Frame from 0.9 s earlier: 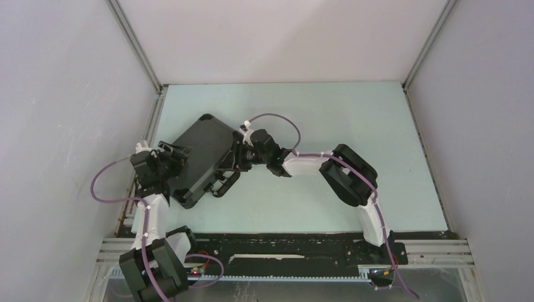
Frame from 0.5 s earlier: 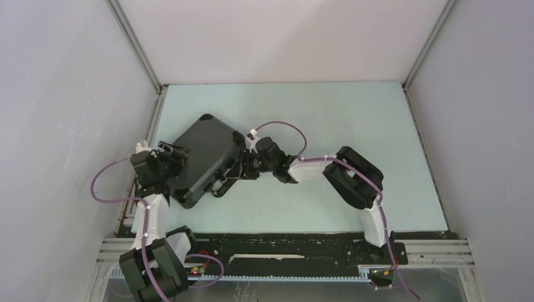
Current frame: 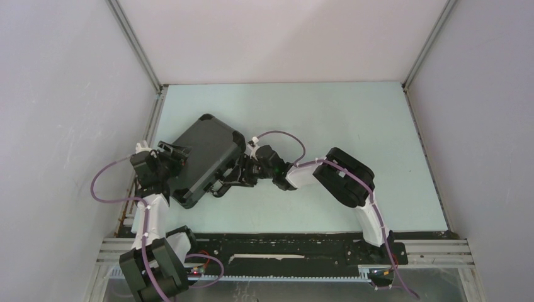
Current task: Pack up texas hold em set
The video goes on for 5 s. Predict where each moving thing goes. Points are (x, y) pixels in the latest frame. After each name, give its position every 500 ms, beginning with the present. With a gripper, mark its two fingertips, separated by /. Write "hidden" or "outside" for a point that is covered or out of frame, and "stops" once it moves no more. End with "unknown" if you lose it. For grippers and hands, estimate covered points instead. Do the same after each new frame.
robot's right gripper: (224, 181)/(231, 184) (224, 181)/(231, 184) (227, 182)/(234, 184) (225, 181)/(231, 183) (218, 173)/(222, 175) (215, 173)/(220, 175) (215, 172)/(220, 174) (211, 164)/(216, 166) (221, 169)/(229, 169) (225, 177)/(226, 177) (225, 180)/(225, 180)

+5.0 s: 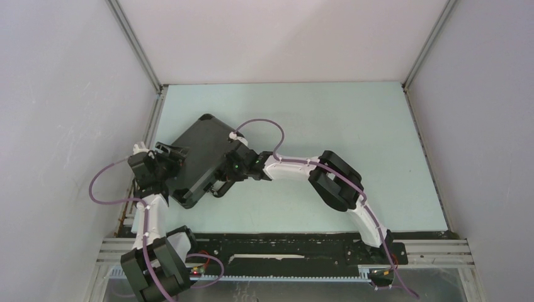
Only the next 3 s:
robot's left gripper: (183, 162)/(189, 149) (183, 163)/(189, 149) (183, 163)/(189, 150) (182, 164)/(191, 148) (214, 157)/(226, 155) (181, 139)/(198, 167) (179, 138)/(197, 161)
robot's right gripper: (225, 180)/(225, 180) (225, 180)/(225, 180) (224, 181)/(224, 181) (231, 173)/(234, 172) (288, 165)/(304, 162) (357, 160)/(375, 152) (362, 158)/(379, 146)

